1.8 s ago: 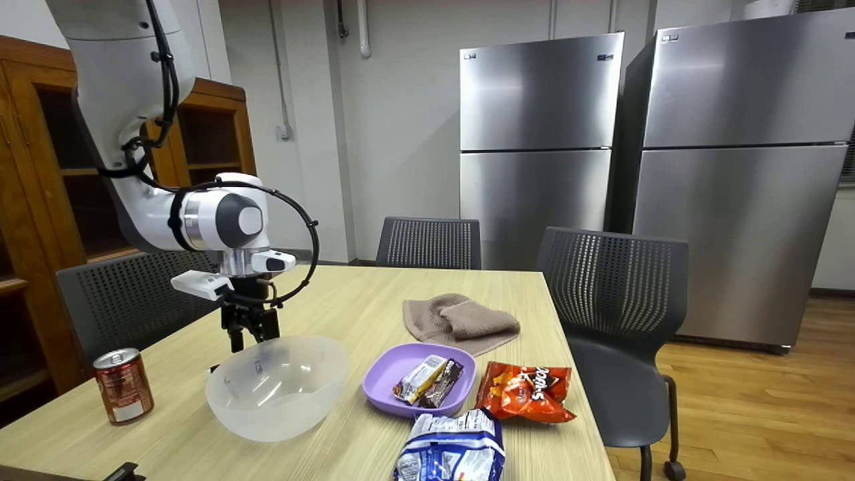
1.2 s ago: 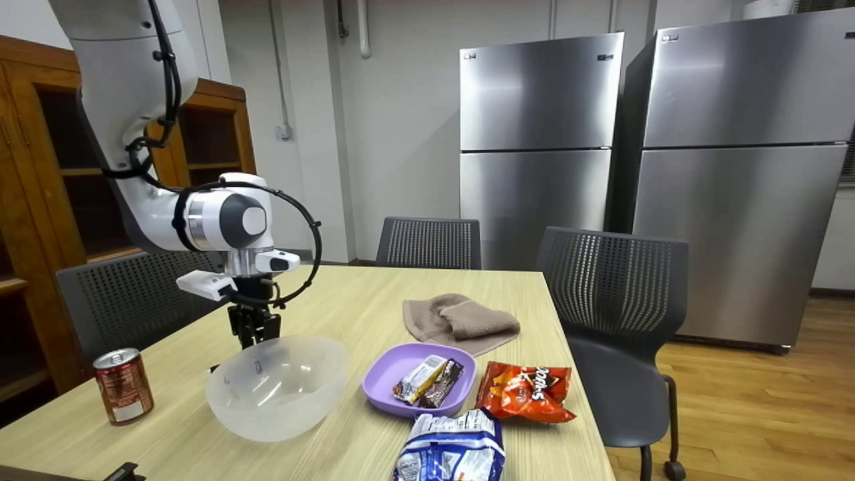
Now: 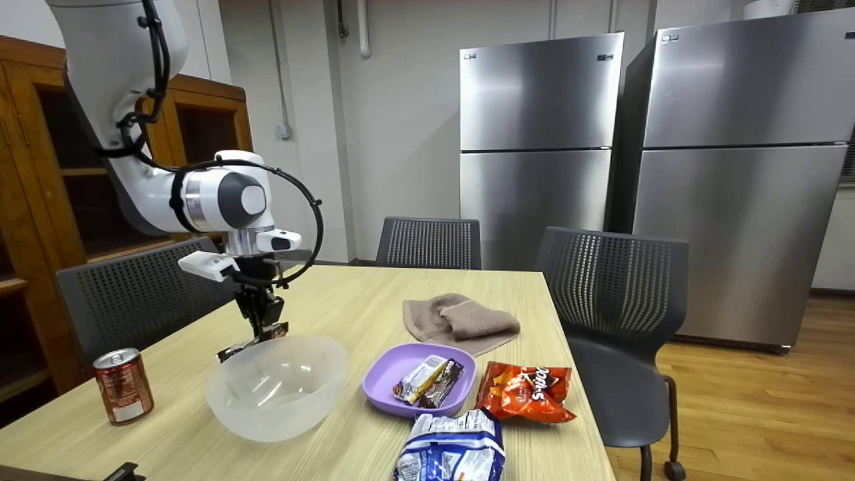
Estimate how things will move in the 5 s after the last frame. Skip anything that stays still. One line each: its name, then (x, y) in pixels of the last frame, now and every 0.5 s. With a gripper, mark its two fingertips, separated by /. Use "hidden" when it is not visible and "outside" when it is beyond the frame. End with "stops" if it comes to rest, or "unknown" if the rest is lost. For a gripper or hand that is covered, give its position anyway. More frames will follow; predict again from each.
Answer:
brown Snickers bar: (254, 345) (289, 322) (337, 331) (386, 343) stops
gripper: (267, 340)/(262, 339) (299, 319)/(295, 318) (342, 311)/(338, 309) (382, 315)/(378, 312) (411, 322)/(401, 316) (427, 314)/(401, 302) (418, 314)/(387, 302) (397, 326)/(368, 312) (387, 334)/(358, 320) (381, 348)/(352, 334) (381, 355)/(352, 340)

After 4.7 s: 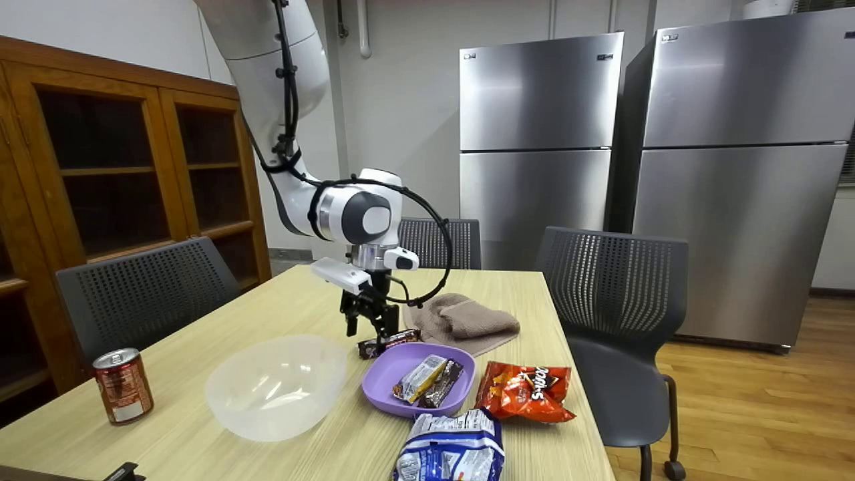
brown Snickers bar: (389, 343) (388, 343) (388, 342) (392, 336) (399, 329) (401, 331) (402, 333) (402, 343) (399, 361) (397, 370) (397, 370)
gripper: (381, 352)/(352, 337) (379, 357)/(354, 343) (372, 357)/(361, 351) (373, 355)/(364, 352) (391, 339)/(381, 337) (394, 332)/(384, 330) (395, 344)/(384, 342) (392, 362)/(380, 360) (390, 374)/(377, 371) (402, 373)/(370, 367) (411, 370)/(365, 361)

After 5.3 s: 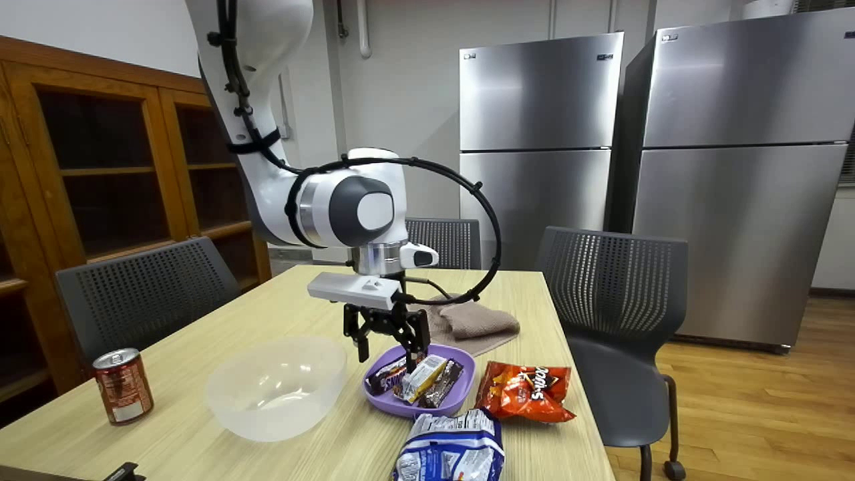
gripper: (411, 370)/(366, 361) (417, 370)/(372, 361) (455, 363)/(410, 352) (500, 371)/(454, 354) (535, 371)/(489, 349) (566, 387)/(524, 355) (582, 383)/(543, 352) (583, 379)/(546, 351) (577, 384)/(542, 356) (574, 390)/(539, 362) (574, 394)/(542, 369)

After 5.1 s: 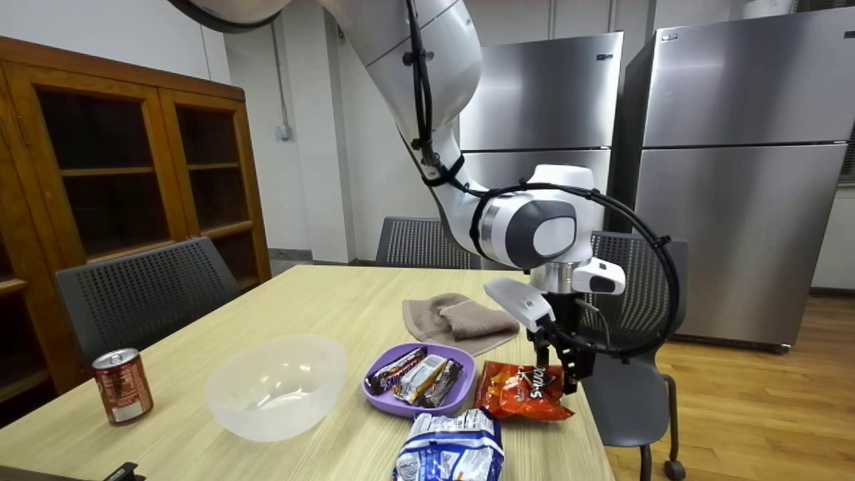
red Doritos bag: (522, 391) (514, 390) (513, 390) (510, 362) (507, 333) (499, 307) (473, 292) (433, 286) (392, 287) (356, 297) (324, 321)
gripper: (572, 394)/(543, 371) (557, 389)/(550, 383) (553, 386)/(553, 386) (560, 364)/(560, 363) (550, 322)/(549, 322) (543, 294)/(543, 294) (517, 277)/(516, 277) (471, 269)/(470, 269) (428, 269)/(428, 269) (389, 277)/(389, 277) (356, 299)/(355, 299)

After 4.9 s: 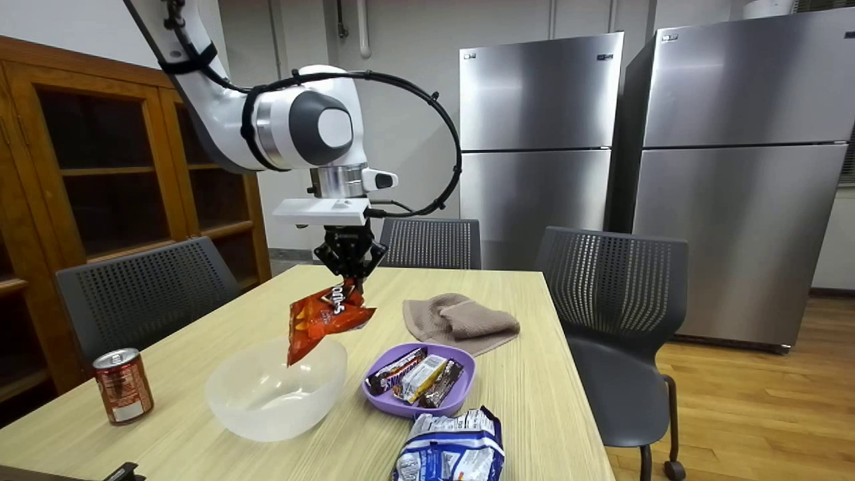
red Doritos bag: (326, 318) (308, 339) (298, 348) (296, 350) (301, 367) (303, 374) stops
gripper: (359, 296)/(358, 296) (339, 317)/(338, 317) (330, 321)/(330, 321) (329, 322)/(328, 322) (335, 324)/(320, 325) (349, 319)/(306, 321) (366, 314)/(317, 315) (400, 310)/(350, 310) (442, 312)/(391, 309) (474, 327)/(421, 321) (489, 370)/(435, 358)

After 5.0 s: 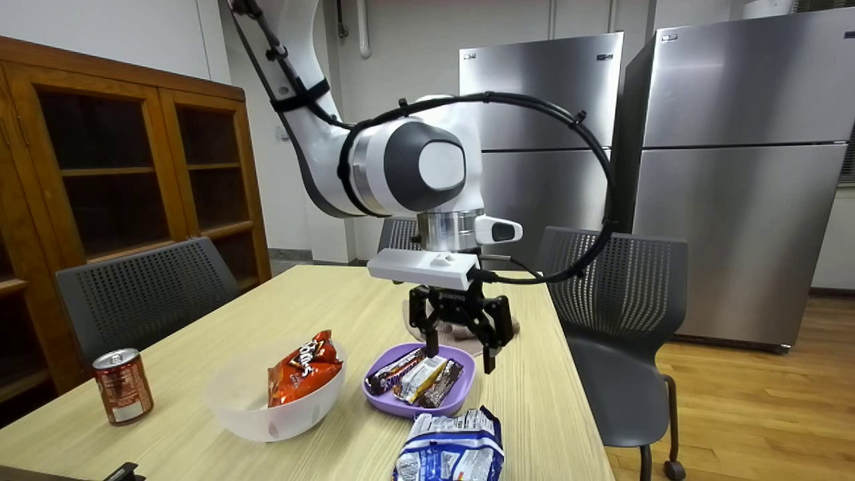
gripper: (489, 370)/(435, 358) (501, 411)/(449, 393) (506, 423)/(455, 402) (507, 429)/(457, 408) (507, 434)/(461, 414) (494, 435)/(475, 427) (484, 433)/(484, 433) (493, 430)/(483, 426) (525, 404)/(485, 390) (534, 390)/(483, 374) (534, 390)/(483, 374)

